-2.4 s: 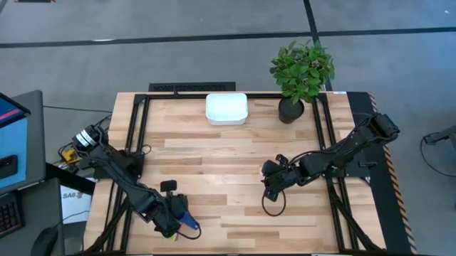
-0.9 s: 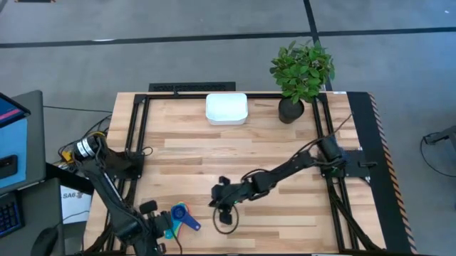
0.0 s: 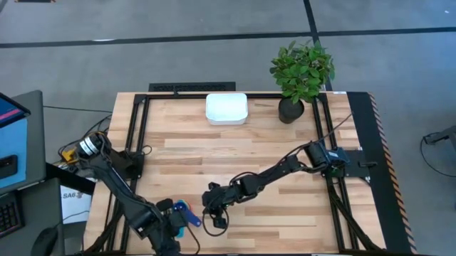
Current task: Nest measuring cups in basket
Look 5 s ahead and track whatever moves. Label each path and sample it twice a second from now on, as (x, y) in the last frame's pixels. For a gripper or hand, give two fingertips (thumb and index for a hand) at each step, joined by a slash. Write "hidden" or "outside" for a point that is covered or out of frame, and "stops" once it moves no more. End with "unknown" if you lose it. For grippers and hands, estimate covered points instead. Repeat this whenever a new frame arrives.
nested colorful measuring cups: (182, 215) (183, 214) (185, 213) (185, 209) (186, 208) (186, 208) (186, 208) (186, 208) (186, 206) (188, 202) (190, 197)
robot's left gripper: (180, 230)/(180, 230) (163, 230)/(163, 230) (177, 228)/(177, 228) (188, 221)/(188, 221) (186, 227)/(186, 227) (182, 214)/(182, 216) (186, 205)/(185, 219) (185, 209)/(183, 219) (185, 204)/(182, 214) (186, 202)/(184, 211) (188, 200)/(187, 204)
robot's right gripper: (204, 214)/(204, 213) (203, 214)/(203, 213) (202, 217)/(202, 216) (203, 220)/(203, 219) (205, 220)/(205, 219) (217, 216)/(217, 214) (240, 187)/(240, 186) (244, 184)/(244, 183) (243, 184)/(244, 183) (244, 185)/(244, 184) (245, 188)/(245, 186)

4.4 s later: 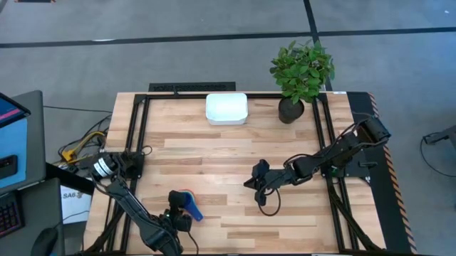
nested colorful measuring cups: (187, 203) (189, 198) (193, 191) (199, 181) (216, 152) (223, 123) (227, 106) (225, 107) stops
robot's left gripper: (186, 203)/(183, 212) (187, 201)/(186, 205) (188, 197)/(188, 200) (194, 182)/(194, 186) (213, 155)/(213, 159) (227, 119)/(227, 123) (225, 106)/(225, 109) (224, 110)/(224, 113) (222, 109)/(223, 114) (230, 104)/(232, 114) (246, 115)/(246, 124)
robot's right gripper: (244, 185)/(244, 184) (244, 187)/(245, 185) (245, 189)/(245, 188) (255, 189)/(256, 188) (263, 189)/(264, 187) (266, 185)/(266, 184) (265, 182)/(266, 181) (264, 182)/(265, 181) (264, 181)/(265, 179) (265, 171)/(266, 170) (268, 161)/(269, 159)

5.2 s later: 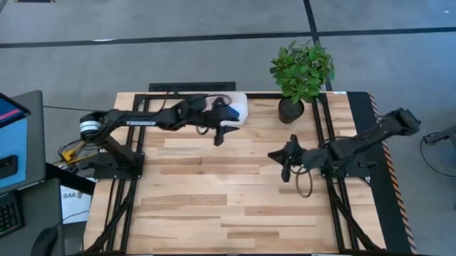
robot's left gripper: (239, 120)/(240, 127) (216, 127)/(217, 132) (202, 136)/(203, 138) (189, 142)/(189, 142) (182, 144)/(182, 144) (182, 147)/(182, 147) (179, 148)/(179, 148) (180, 147)/(180, 147) (180, 154)/(180, 154) stops
robot's right gripper: (268, 156)/(269, 154) (270, 145)/(270, 144) (281, 136)/(281, 136) (290, 136)/(290, 135) (288, 140)/(288, 140) (286, 146)/(286, 146) (285, 148)/(285, 147) stops

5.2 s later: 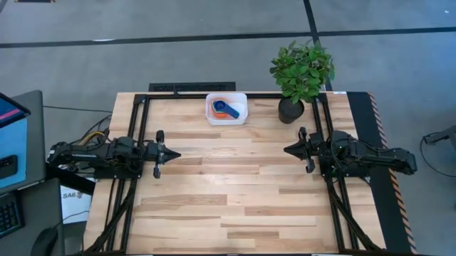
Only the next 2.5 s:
human hand: outside outside (21, 255)/(31, 245) (24, 253)/(37, 235) (25, 252)/(42, 230) (25, 252)/(41, 231)

